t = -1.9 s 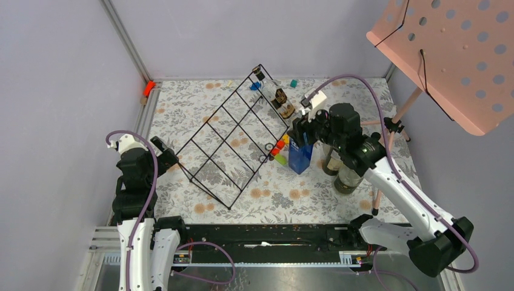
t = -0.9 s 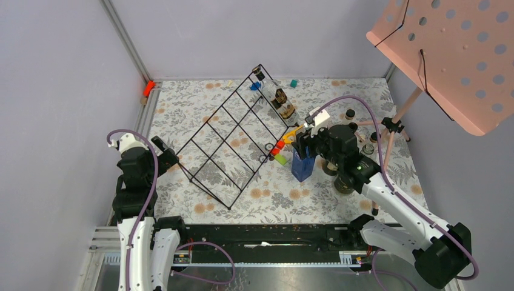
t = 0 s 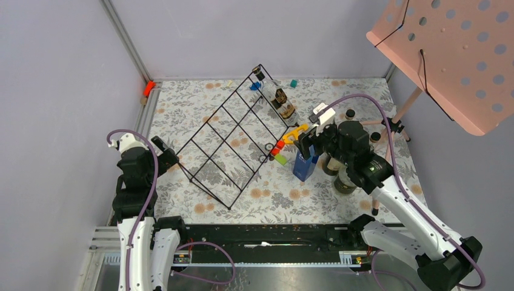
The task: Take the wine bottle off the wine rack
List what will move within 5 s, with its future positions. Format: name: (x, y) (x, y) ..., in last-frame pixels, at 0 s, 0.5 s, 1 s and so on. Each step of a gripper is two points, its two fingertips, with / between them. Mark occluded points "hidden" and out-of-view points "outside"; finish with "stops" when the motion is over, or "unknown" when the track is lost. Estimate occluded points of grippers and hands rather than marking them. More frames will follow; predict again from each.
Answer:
blue square bottle: (307, 156) (307, 156) (310, 152) (317, 144) (324, 136) stops
robot's left gripper: (150, 165)/(172, 150) (150, 165)/(172, 150) (150, 165)/(172, 150) (150, 165)/(172, 150) (150, 165)/(172, 150) (150, 165)/(172, 150) (150, 165)/(172, 150) (150, 165)/(172, 150) (161, 152)/(180, 141) (189, 164)/(205, 155) (179, 159)/(197, 146)
robot's right gripper: (294, 141)/(312, 127) (297, 143)/(314, 128) (300, 143)/(313, 132) (301, 133)/(315, 124) (314, 115)/(330, 110) (322, 115)/(339, 111) (322, 117)/(344, 111) (327, 109)/(354, 103) (330, 106)/(358, 99) (328, 107)/(356, 100) (336, 105)/(366, 98)

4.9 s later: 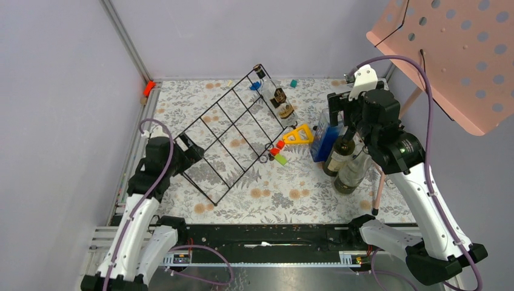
robot's left gripper: (185, 161)/(203, 150) (163, 157)/(181, 141) (169, 151)/(189, 139) (168, 157)/(189, 146) (170, 160)/(192, 150) stops
robot's right gripper: (332, 106)/(362, 99) (337, 94)/(369, 85) (270, 74)/(293, 60) (253, 84)/(272, 72) (255, 89)/(271, 76) (257, 91)/(272, 80) (257, 93)/(270, 84) (258, 92)/(271, 84) (264, 97)/(277, 88) (268, 98)/(282, 89) (266, 101)/(280, 90)

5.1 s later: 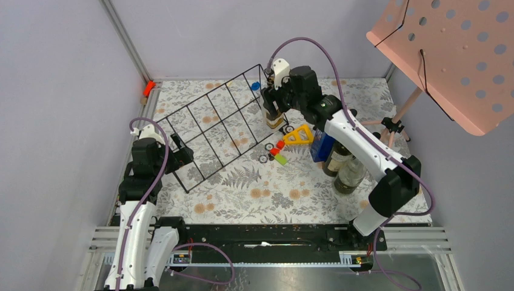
clear bottle with black and gold label: (273, 104) (278, 133) (284, 161) (294, 159) (306, 155) (318, 151) stops
robot's left gripper: (169, 160)/(191, 150) (169, 161)/(191, 151) (170, 161)/(192, 151) (170, 161)/(192, 151) (170, 161)/(192, 151) (170, 161)/(192, 151) (171, 161)/(193, 151) (171, 161)/(193, 151) (171, 157)/(193, 147) (168, 145)/(191, 135) (180, 136)/(205, 132)
robot's right gripper: (265, 104)/(279, 93) (270, 135)/(285, 123) (278, 161)/(292, 150) (296, 155)/(312, 146) (305, 147)/(324, 142) (308, 147)/(327, 143) (309, 147)/(332, 142) (312, 140)/(337, 134) (312, 124)/(341, 116) (306, 142)/(333, 136) (309, 144)/(336, 138)

